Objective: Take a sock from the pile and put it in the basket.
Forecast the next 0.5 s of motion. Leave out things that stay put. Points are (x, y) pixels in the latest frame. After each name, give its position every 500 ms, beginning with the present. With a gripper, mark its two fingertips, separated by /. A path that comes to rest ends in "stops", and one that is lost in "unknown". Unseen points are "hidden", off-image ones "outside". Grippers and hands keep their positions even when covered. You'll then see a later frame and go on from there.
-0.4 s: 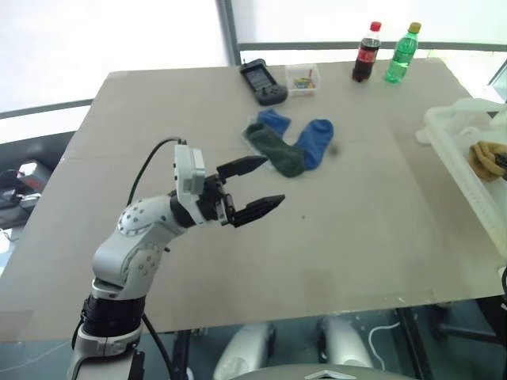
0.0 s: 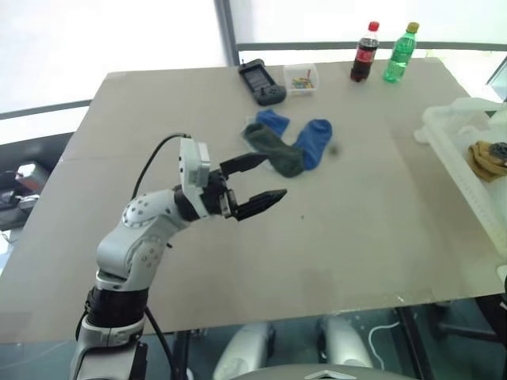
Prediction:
left gripper: (269, 156)/(288, 191) (246, 161)/(266, 191)
right gripper: (489, 150)/(493, 147) (421, 173)/(454, 153)

